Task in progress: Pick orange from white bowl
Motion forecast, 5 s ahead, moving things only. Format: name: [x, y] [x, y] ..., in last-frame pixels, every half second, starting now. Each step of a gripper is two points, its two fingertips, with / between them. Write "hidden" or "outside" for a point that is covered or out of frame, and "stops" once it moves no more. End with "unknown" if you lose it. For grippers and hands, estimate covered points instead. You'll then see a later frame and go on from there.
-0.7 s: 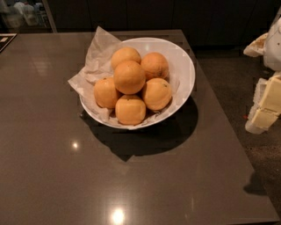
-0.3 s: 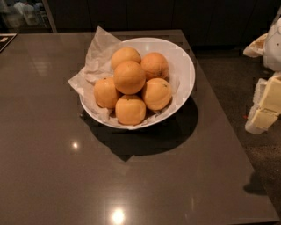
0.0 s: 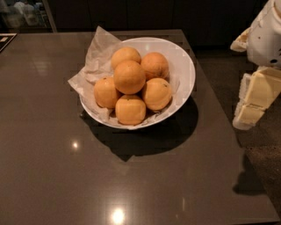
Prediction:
robot gripper: [241, 126]/[233, 47] [214, 116]/[198, 35] [196, 110]/[178, 30] [183, 106]/[166, 28] [169, 100]/[151, 28] [155, 96]/[139, 33] [146, 95]/[133, 43] [140, 96]/[129, 51] [136, 98]/[127, 57] [134, 102]/[126, 63] [133, 99]/[127, 67]

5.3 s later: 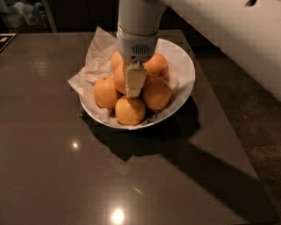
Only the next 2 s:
orange: [129, 78] [131, 68] [133, 58] [131, 67] [127, 85]
robot gripper: [132, 95]/[127, 69] [135, 91]/[127, 55] [137, 86]/[127, 41] [132, 95]/[122, 47] [128, 115]/[116, 62]

